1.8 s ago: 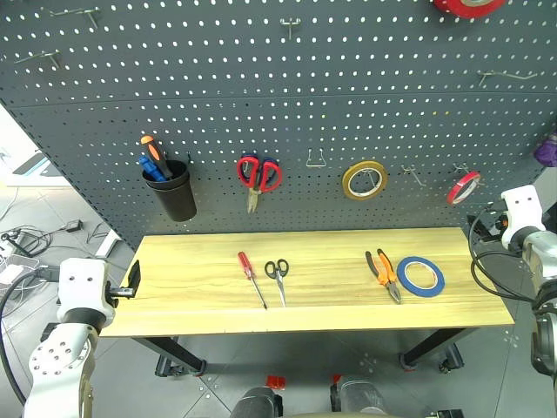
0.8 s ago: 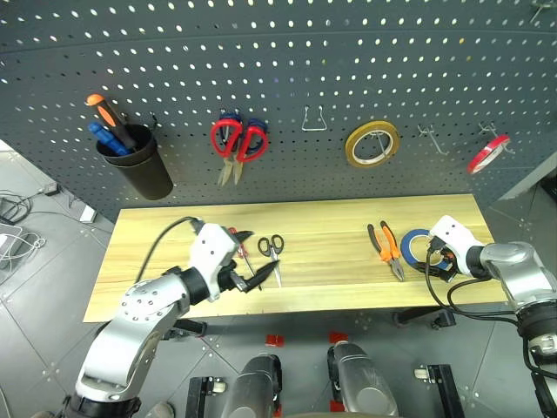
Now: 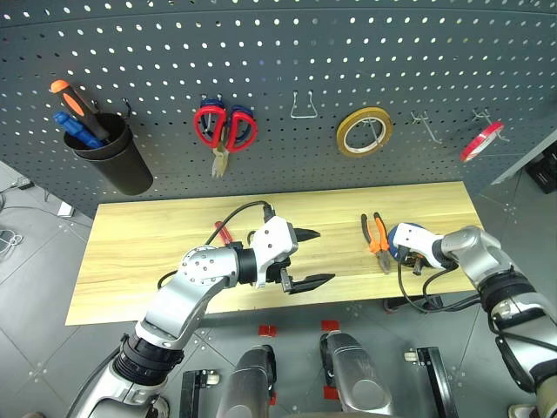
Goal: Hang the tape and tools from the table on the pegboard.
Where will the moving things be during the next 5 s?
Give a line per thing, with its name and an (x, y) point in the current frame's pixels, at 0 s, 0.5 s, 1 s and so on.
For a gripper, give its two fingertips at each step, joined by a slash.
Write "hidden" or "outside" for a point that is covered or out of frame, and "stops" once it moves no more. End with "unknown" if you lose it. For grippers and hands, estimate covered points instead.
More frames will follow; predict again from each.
blue tape roll: (411, 243) (417, 201) (426, 155) (412, 128) (407, 130) (400, 130) (394, 129) (393, 132) (398, 134) (404, 135) (406, 135)
orange-handled pliers: (377, 241) (377, 241) (377, 240) (374, 239) (368, 237) (363, 235) (359, 233) (351, 235) (309, 169) (272, 72) (278, 49)
small black-handled scissors: (264, 250) (264, 250) (264, 250) (262, 250) (257, 248) (253, 247) (251, 248) (250, 249) (252, 249) stops
red-handled screwdriver: (233, 249) (233, 250) (232, 250) (229, 250) (225, 249) (221, 250) (218, 252) (218, 253) (221, 252) (223, 252) (226, 251)
left gripper: (335, 275)/(320, 234) (334, 263)/(319, 221) (333, 250)/(317, 207) (328, 248)/(312, 207) (298, 265)/(286, 226) (284, 273)/(273, 236) (282, 275)/(271, 238) (278, 271)/(264, 235) (252, 243)/(226, 214) (244, 206)/(210, 181) (254, 193)/(218, 170)
right gripper: (403, 259)/(425, 246) (402, 217)/(413, 212) (404, 172)/(409, 169) (388, 176)/(420, 167) (356, 219)/(393, 211) (345, 233)/(378, 230) (347, 233)/(371, 233) (345, 236)/(358, 235) (305, 179)/(316, 177) (268, 88)/(280, 86) (274, 70)/(286, 67)

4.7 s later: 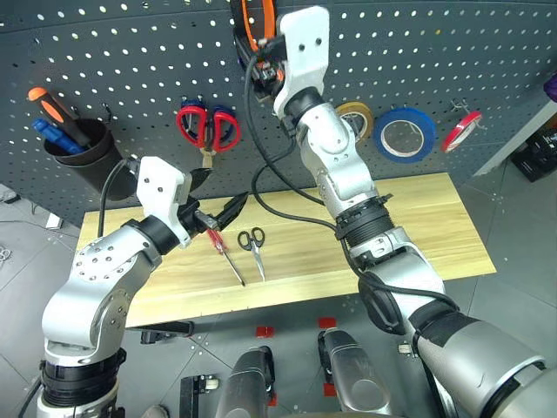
blue tape roll: (405, 135) (407, 136) (408, 136) (410, 137) (410, 137) (411, 137) (413, 137) (415, 138) (416, 138) (417, 139) (411, 137)
orange-handled pliers: (265, 37) (287, 57) (300, 28) (283, 52) (287, 65) (291, 80) (296, 85) (301, 90) (301, 90) (302, 90) (296, 90)
small black-handled scissors: (254, 249) (257, 248) (257, 248) (259, 247) (259, 247) (260, 247) (260, 247) (261, 246) (263, 246) (262, 239) (245, 221)
left gripper: (249, 192)/(213, 168) (258, 193)/(222, 171) (256, 190)/(220, 169) (245, 188)/(208, 170) (246, 187)/(206, 173) (248, 200)/(205, 189) (259, 229)/(218, 220) (273, 247)/(238, 243) (273, 244)/(250, 243) (260, 242)/(255, 241) (244, 226)/(239, 225)
right gripper: (260, 54)/(272, 51) (284, 80)/(296, 77) (294, 49)/(307, 46) (281, 76)/(293, 73) (284, 87)/(296, 84) (281, 125)/(295, 117) (269, 195)/(287, 173) (257, 255)/(277, 221) (269, 260)/(287, 225) (288, 261)/(303, 226) (297, 247)/(309, 209)

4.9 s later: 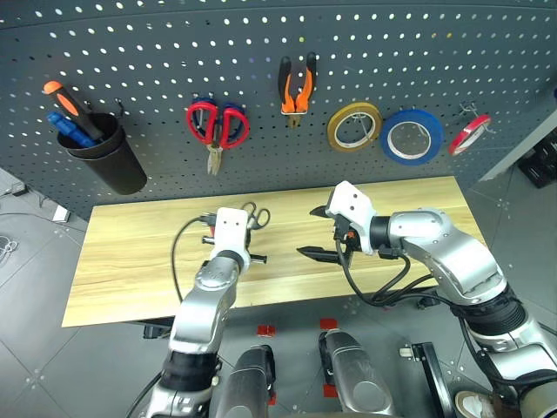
small black-handled scissors: (248, 226) (232, 203) (217, 180) (205, 152) (203, 142) (207, 133) (211, 130) (212, 130) (212, 130) (216, 132) (208, 134)
red-handled screwdriver: (218, 253) (216, 254) (214, 255) (212, 255) (212, 255) (211, 255) (212, 252) (173, 218) (133, 185) (54, 101) (50, 57)
left gripper: (247, 231)/(242, 229) (231, 208)/(226, 207) (215, 185)/(210, 185) (203, 161)/(198, 161) (201, 148)/(196, 148) (218, 192)/(171, 195) (209, 235)/(178, 233) (172, 208)/(149, 207) (134, 180)/(120, 181) (66, 87)/(56, 91) (57, 33)/(45, 38)
right gripper: (297, 249)/(309, 212) (298, 236)/(309, 196) (299, 224)/(310, 180) (297, 214)/(309, 169) (292, 206)/(304, 159) (292, 209)/(310, 168) (259, 245)/(282, 212) (253, 235)/(271, 195) (246, 226)/(261, 178) (230, 206)/(243, 151) (204, 179)/(222, 125)

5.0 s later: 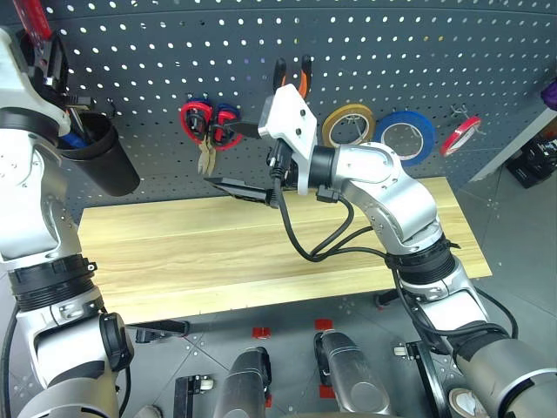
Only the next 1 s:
blue tape roll: (404, 138) (391, 136) (383, 146)
orange-handled pliers: (292, 92) (276, 94) (273, 109)
small black-handled scissors: (208, 134) (193, 139) (196, 152)
red-handled screwdriver: (50, 57) (65, 132) (87, 143)
left gripper: (57, 33)/(45, 38) (38, 67)/(9, 91) (133, 153)/(74, 162)
right gripper: (204, 179)/(222, 125) (204, 180)/(223, 125) (246, 202)/(271, 160)

